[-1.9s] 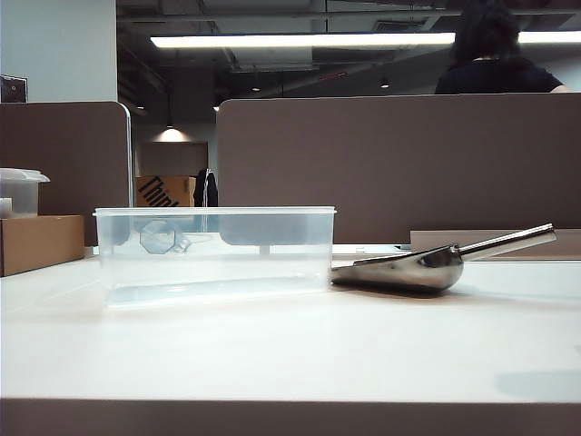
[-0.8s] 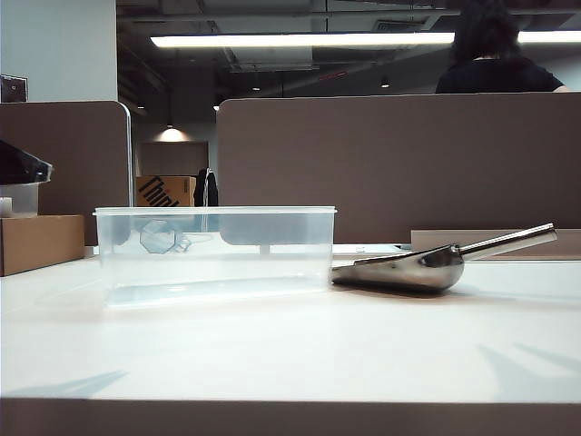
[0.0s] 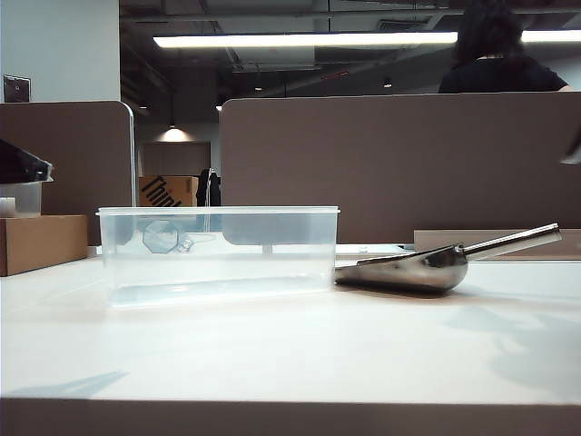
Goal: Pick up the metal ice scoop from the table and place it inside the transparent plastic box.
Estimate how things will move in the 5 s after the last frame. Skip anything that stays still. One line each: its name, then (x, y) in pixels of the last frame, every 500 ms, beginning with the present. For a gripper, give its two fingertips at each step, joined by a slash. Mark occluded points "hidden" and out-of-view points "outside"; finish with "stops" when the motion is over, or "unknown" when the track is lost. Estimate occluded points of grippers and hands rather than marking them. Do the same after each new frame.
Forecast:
metal ice scoop: (438, 266) (434, 255) (410, 224) (356, 137) (271, 127) (240, 189) (243, 223) (244, 239) (246, 239) (251, 237) (250, 253)
robot's left gripper: (43, 173)/(43, 173) (43, 173)/(43, 173) (43, 173)/(43, 173) (42, 170)/(42, 170) outside outside stops
robot's right gripper: (572, 160)/outside (516, 212)/(526, 264) (520, 222)/(521, 232) (438, 119)/(439, 128) (340, 87)/(343, 96) (304, 154)/(307, 162) (307, 186)/(310, 194) (304, 182)/(311, 198) (302, 162)/(317, 196) (309, 138)/(328, 171) (321, 161)/(350, 183)

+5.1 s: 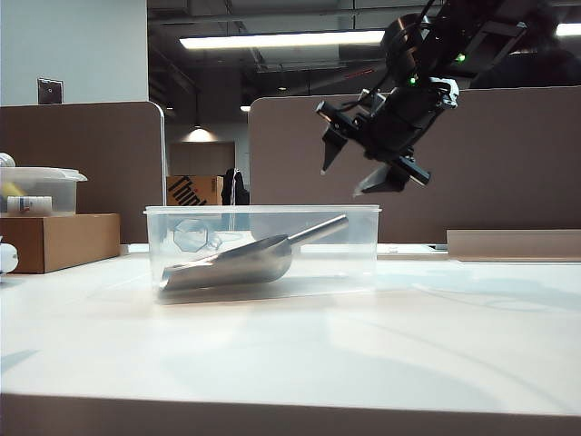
metal ice scoop: (249, 259) (248, 259) (240, 259) (237, 259) (240, 259) (244, 259) stops
robot's right gripper: (325, 171)/(355, 192) (346, 161)/(348, 163) (405, 66)/(407, 66) outside outside (556, 5)/(558, 6) (556, 6)/(558, 6) outside outside stops

